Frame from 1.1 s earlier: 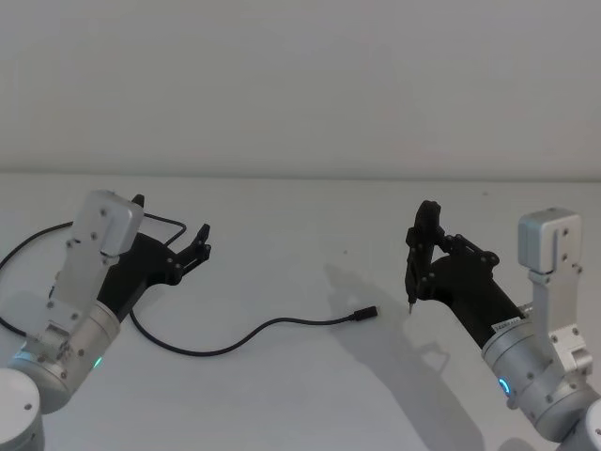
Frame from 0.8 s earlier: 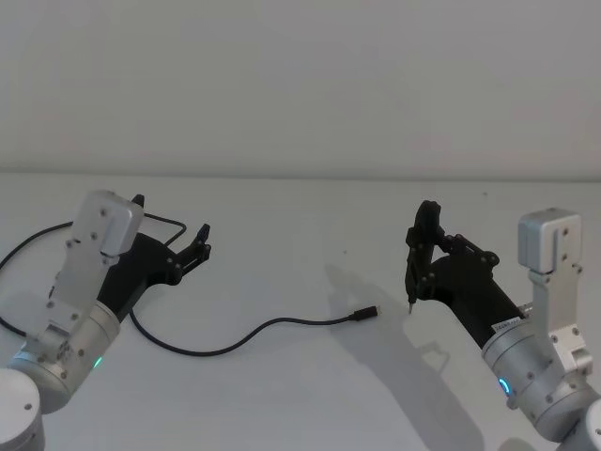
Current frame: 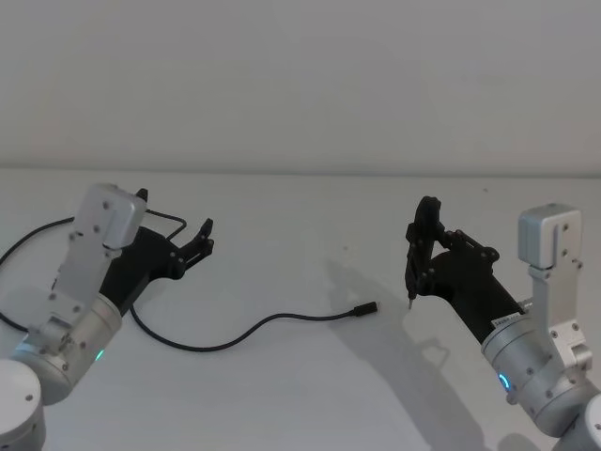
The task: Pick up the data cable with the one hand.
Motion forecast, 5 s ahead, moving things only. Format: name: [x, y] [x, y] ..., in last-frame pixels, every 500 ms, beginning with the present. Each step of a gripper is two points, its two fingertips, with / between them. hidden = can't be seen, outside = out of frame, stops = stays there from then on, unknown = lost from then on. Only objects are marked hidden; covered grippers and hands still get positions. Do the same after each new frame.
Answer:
left gripper: [145, 190]/[210, 219] [180, 188]/[239, 225] [224, 200]/[271, 244] [239, 223]/[279, 269] [254, 246]/[286, 295] [260, 262]/[290, 310] [264, 276]/[294, 322] [268, 288]/[297, 332] [270, 293]/[296, 332] [276, 301]/[291, 324] [278, 307]/[285, 319]

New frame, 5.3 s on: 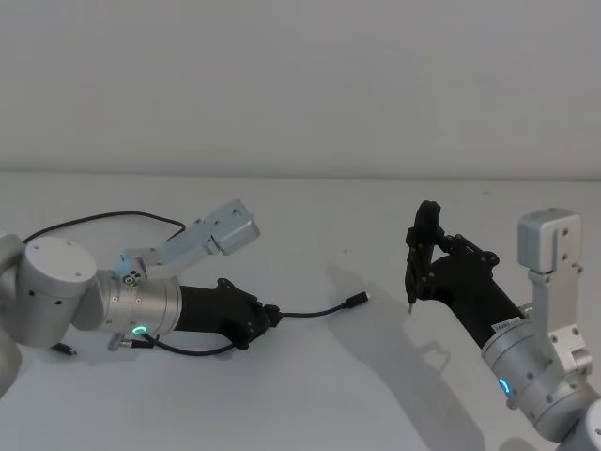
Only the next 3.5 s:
left gripper: [279, 311]/[281, 316] [285, 304]/[286, 309] [290, 296]/[292, 302] [295, 291]/[297, 296] stops
right gripper: [412, 235]/[435, 228] [412, 214]/[435, 208] [412, 193]/[435, 187] [411, 177]/[436, 172] [411, 184]/[435, 179] [410, 190]/[434, 185] stops

